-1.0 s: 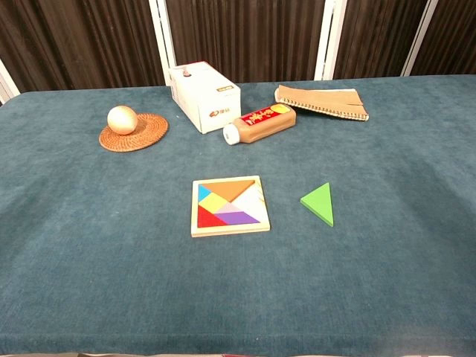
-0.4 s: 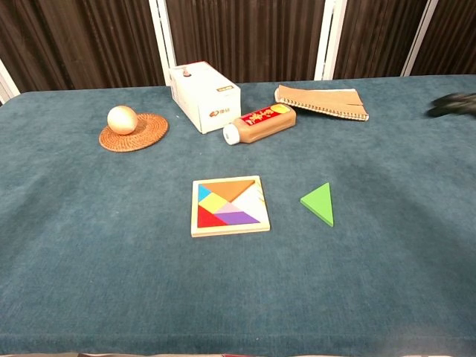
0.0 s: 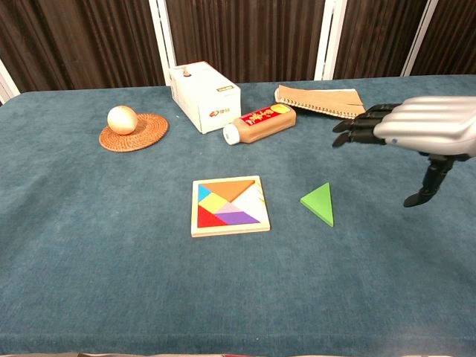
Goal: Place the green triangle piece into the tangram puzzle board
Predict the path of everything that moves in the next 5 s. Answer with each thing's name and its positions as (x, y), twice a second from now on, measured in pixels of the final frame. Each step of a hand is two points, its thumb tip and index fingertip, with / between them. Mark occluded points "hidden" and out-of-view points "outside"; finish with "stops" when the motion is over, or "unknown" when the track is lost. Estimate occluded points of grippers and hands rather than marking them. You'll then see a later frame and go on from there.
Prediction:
green triangle piece: (321, 203) (321, 203) (321, 203) (321, 203) (317, 197) (292, 181) (253, 173) (248, 188) (247, 193) (249, 192) (249, 197)
silver and black robot hand: (405, 205)/(334, 145) (375, 209)/(329, 178) (350, 210)/(311, 185) (339, 212)/(309, 192) (330, 205)/(306, 187) (304, 189)/(282, 169) (265, 181)/(243, 161) (259, 194)/(238, 176) (258, 199)/(237, 180) (261, 197)/(240, 179) (261, 202)/(239, 183)

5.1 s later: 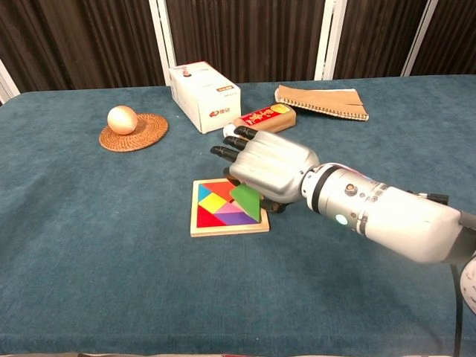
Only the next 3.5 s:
silver and black robot hand: (260, 203)/(239, 184) (260, 206)/(238, 188) (260, 207)/(238, 189) (260, 205)/(235, 188) (262, 204)/(232, 183) (276, 207)/(242, 185) (281, 203)/(245, 179) (432, 178)/(400, 93)

